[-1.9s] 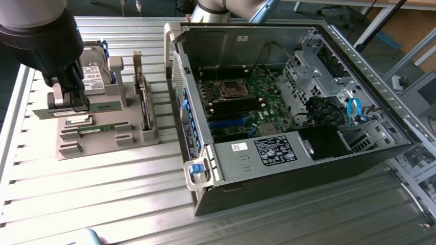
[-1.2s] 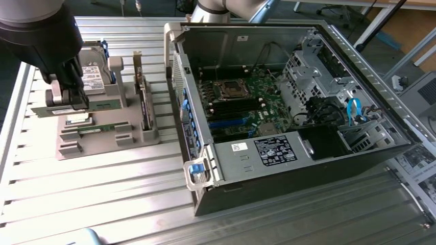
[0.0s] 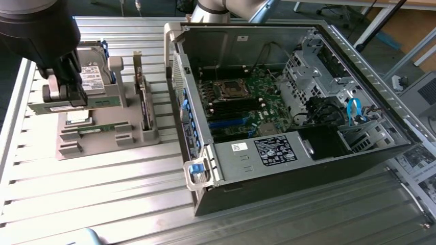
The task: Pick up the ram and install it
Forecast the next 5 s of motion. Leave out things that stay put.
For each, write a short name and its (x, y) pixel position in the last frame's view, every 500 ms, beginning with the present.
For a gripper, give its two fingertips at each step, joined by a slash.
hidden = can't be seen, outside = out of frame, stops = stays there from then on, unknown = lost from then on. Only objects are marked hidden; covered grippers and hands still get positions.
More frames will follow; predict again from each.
green RAM stick: (75, 105) (74, 104) (73, 102) (72, 100) (72, 99) (71, 97) (69, 95) (68, 93) (66, 91) (65, 89) (64, 88)
gripper: (81, 102)/(81, 103) (80, 100)/(80, 101) (79, 98)/(79, 99) (79, 96)/(78, 97) (78, 95)/(78, 96) (77, 93)/(77, 95) (76, 91)/(76, 92) (75, 88)/(75, 89) (74, 86)/(74, 87) (73, 84)/(73, 85) (72, 82)/(72, 83)

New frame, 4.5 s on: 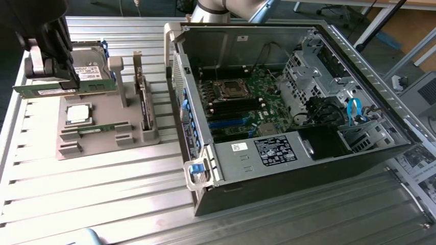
green RAM stick: (65, 89) (64, 88) (64, 86) (63, 84) (61, 82) (60, 80) (59, 78) (57, 76) (58, 75) (63, 74) (68, 74)
gripper: (73, 84)/(73, 85) (72, 82)/(72, 83) (72, 81)/(72, 82) (71, 79)/(71, 80) (70, 77)/(70, 78) (69, 75)/(69, 76) (68, 72)/(68, 73) (67, 70)/(67, 71) (69, 69)/(69, 70) (74, 69)/(74, 70) (79, 69)/(79, 70)

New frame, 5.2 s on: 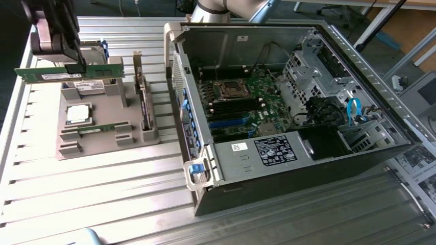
green RAM stick: (70, 73) (74, 73) (76, 73) (79, 73) (82, 73) (84, 73) (87, 73) (89, 73) (91, 73) (93, 72) (96, 72)
gripper: (81, 69)/(81, 70) (84, 69)/(84, 70) (86, 68)/(86, 70) (89, 68)/(89, 69) (91, 68)/(91, 69) (93, 68)/(93, 69) (95, 68)/(95, 69) (97, 68)/(97, 69) (100, 68)/(100, 69) (102, 68)/(102, 69) (105, 68)/(105, 69)

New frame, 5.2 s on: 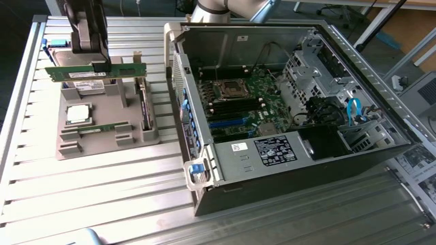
green RAM stick: (97, 72) (99, 72) (101, 72) (104, 72) (107, 71) (111, 71) (116, 71) (120, 71) (124, 71) (127, 71) (129, 70)
gripper: (105, 68)/(105, 69) (107, 67)/(107, 69) (110, 67)/(110, 68) (112, 67)/(112, 68) (117, 67)/(117, 68) (121, 67)/(121, 68) (124, 67)/(125, 68) (128, 66)/(128, 67) (133, 66)/(133, 67) (137, 66)/(137, 67) (140, 66)/(140, 67)

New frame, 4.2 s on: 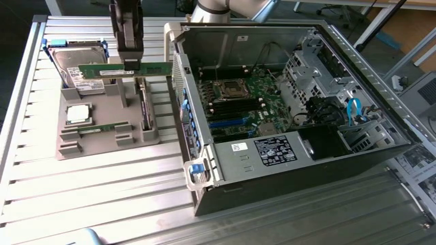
green RAM stick: (126, 71) (128, 71) (130, 70) (132, 70) (134, 70) (136, 70) (139, 70) (143, 69) (147, 69) (152, 69) (155, 69)
gripper: (134, 66)/(134, 67) (138, 66)/(138, 67) (141, 66)/(142, 67) (142, 66)/(142, 67) (142, 66)/(142, 67) (143, 66)/(144, 67) (147, 66)/(147, 67) (151, 65)/(151, 66) (155, 65)/(155, 66) (159, 65)/(160, 66) (162, 65)/(163, 66)

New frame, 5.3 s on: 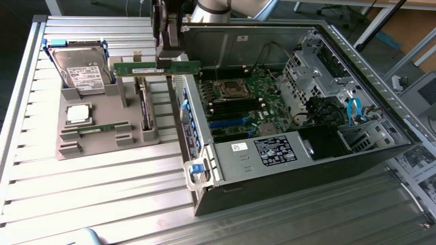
green RAM stick: (157, 69) (160, 69) (163, 69) (167, 69) (170, 68) (173, 68) (176, 68) (179, 68) (182, 68) (185, 67) (187, 67)
gripper: (165, 65)/(165, 66) (168, 65)/(168, 66) (171, 64)/(171, 65) (174, 64)/(174, 65) (177, 64)/(177, 65) (180, 64)/(180, 65) (184, 64)/(184, 65) (187, 64)/(187, 65) (189, 64)/(189, 65) (192, 64)/(192, 65) (194, 63)/(194, 64)

